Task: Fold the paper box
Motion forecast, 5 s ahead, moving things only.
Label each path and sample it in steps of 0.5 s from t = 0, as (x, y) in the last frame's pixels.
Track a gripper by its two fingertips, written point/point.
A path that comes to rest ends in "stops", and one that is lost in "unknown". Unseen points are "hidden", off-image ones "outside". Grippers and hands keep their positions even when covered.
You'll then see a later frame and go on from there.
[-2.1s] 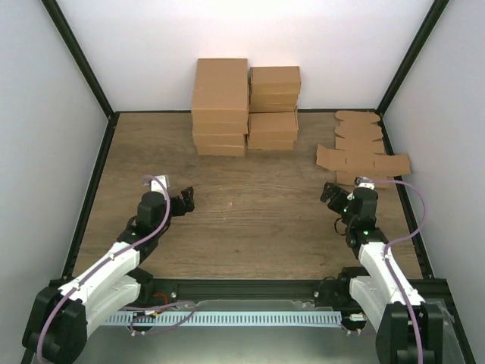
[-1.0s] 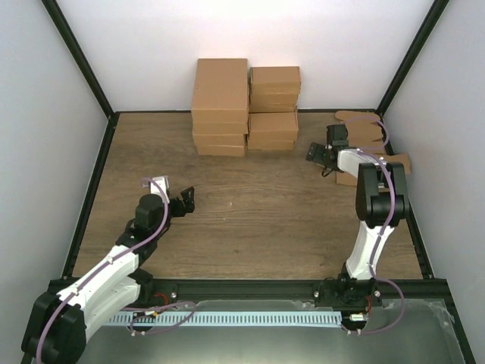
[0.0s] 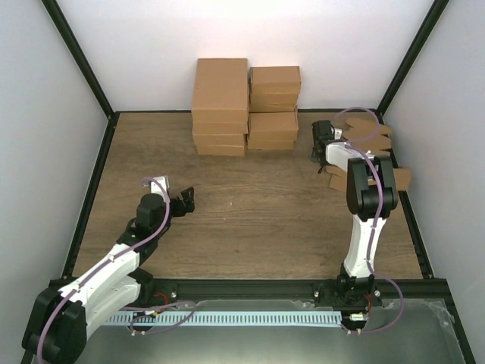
brown cardboard box blank: (366, 158) (349, 161) (330, 167) (319, 171) (312, 175) (292, 176) (273, 179) (264, 202) (256, 225) (257, 223) (258, 218)
robot's left gripper: (168, 191)/(193, 188) (174, 190)/(198, 189) (199, 185)/(221, 193) (240, 183)/(263, 199) (270, 184)/(290, 198) (280, 187)/(281, 187) (249, 183)/(249, 183) (215, 199)/(215, 199) (212, 222)/(213, 222) (217, 209)/(218, 209) (213, 203)/(227, 201)
robot's right gripper: (329, 157)/(330, 157) (327, 151)/(328, 151) (319, 143)/(320, 144) (310, 152)/(310, 152) (305, 152)/(305, 153) (300, 151)/(304, 162) (287, 147)/(304, 163) (284, 148)/(305, 155) (278, 169)/(297, 173) (263, 200)/(278, 202) (259, 210)/(274, 214)

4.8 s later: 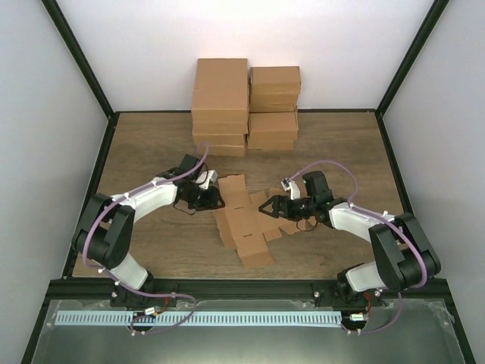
robot's left gripper: (216, 206)/(224, 205) (198, 203)/(220, 200) (193, 226)/(214, 218) (202, 234)/(219, 226) (208, 236)/(225, 228) (211, 236)/(221, 230) (213, 231)/(219, 227) (211, 231)/(219, 227) (213, 231)/(218, 229) (213, 216)/(213, 216) (211, 206)/(212, 206)
robot's right gripper: (259, 209)/(274, 212) (261, 205)/(277, 208) (277, 195)/(289, 201) (281, 204)/(282, 204) (281, 214)/(281, 214) (281, 220)/(281, 220) (280, 220)/(280, 220) (280, 221)/(280, 221) (280, 221)/(280, 221) (280, 214)/(282, 215) (285, 214)/(288, 215)

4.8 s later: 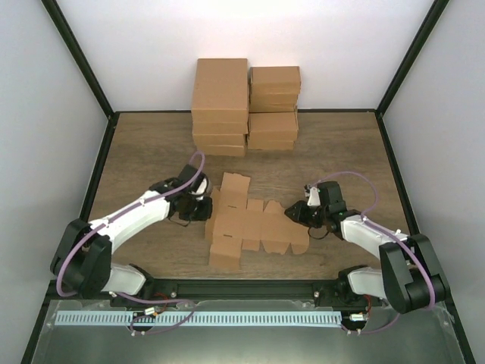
brown cardboard box blank: (252, 224) (247, 220) (244, 217) (250, 220) (252, 222) (253, 224) (243, 216) (239, 214) stops
robot's left gripper: (210, 215)/(210, 215) (216, 201)/(217, 201) (223, 197)/(223, 197) (236, 196)/(236, 196) (239, 202)/(240, 203) (245, 208)/(251, 215) (252, 211)/(261, 217) (220, 187)/(240, 192) (190, 190)/(213, 185) (194, 192)/(209, 187) (202, 193)/(207, 191)
robot's right gripper: (285, 212)/(288, 213) (274, 220)/(277, 221) (259, 226)/(261, 227) (255, 230)/(255, 230) (254, 226)/(254, 226) (255, 225)/(255, 225) (255, 226)/(256, 227) (256, 225)/(257, 226) (258, 229)/(259, 229) stops

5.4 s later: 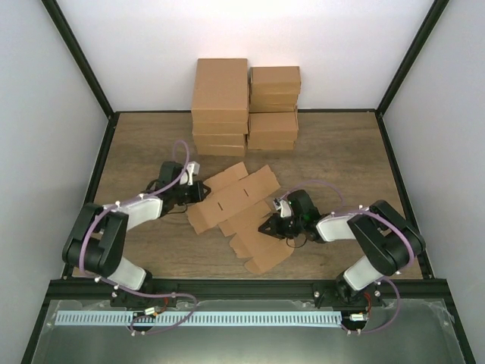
brown cardboard box blank: (240, 214) (246, 213) (254, 218) (258, 219) (261, 221) (263, 222) (265, 225) (269, 224) (267, 211) (264, 209) (262, 210)
robot's left gripper: (210, 190)/(210, 190) (218, 189)/(218, 189) (220, 197)/(220, 197) (223, 200)/(223, 200) (225, 200)/(225, 200) (228, 201)/(228, 202) (230, 204)/(230, 204) (231, 206)/(233, 207) (211, 191)/(239, 206) (215, 189)/(240, 196) (228, 197)/(250, 206)
robot's right gripper: (259, 230)/(260, 230) (257, 214)/(262, 216) (260, 197)/(271, 203) (262, 195)/(272, 205) (258, 192)/(267, 203) (246, 184)/(255, 196) (240, 179)/(250, 192) (245, 185)/(248, 188) (247, 189)/(247, 190) (246, 191)/(246, 191) (245, 194)/(246, 194)

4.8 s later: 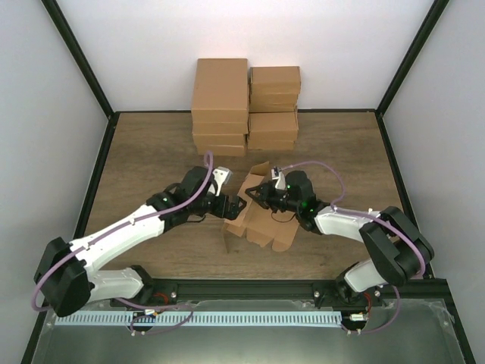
robot's left gripper: (223, 195)/(246, 204) (230, 200)/(250, 208) (230, 202)/(249, 209) (231, 205)/(249, 211) stops
robot's right gripper: (246, 192)/(246, 192) (245, 194)/(246, 195) (243, 195)/(244, 196) (243, 196)/(244, 197) (243, 196)/(244, 197) (243, 196)/(244, 197) (243, 196)/(244, 197) (243, 196)/(245, 197) (243, 196)/(245, 198) (245, 196)/(248, 199) (261, 190)/(267, 194)

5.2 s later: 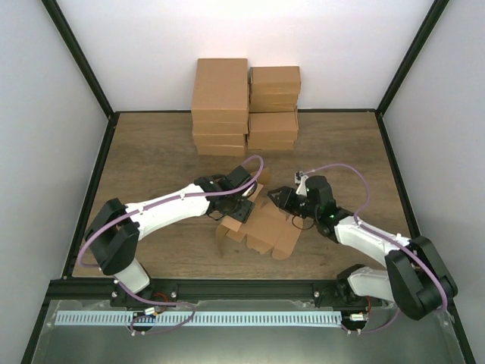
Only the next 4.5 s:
robot's right gripper: (269, 193)/(275, 197) (273, 205)/(281, 208) (278, 203)/(285, 206) (278, 194)/(285, 195) (277, 202)/(279, 203) (278, 203)/(278, 203) (276, 202)/(277, 202) (270, 203)/(270, 203) (262, 203)/(262, 203) (257, 205)/(258, 205)

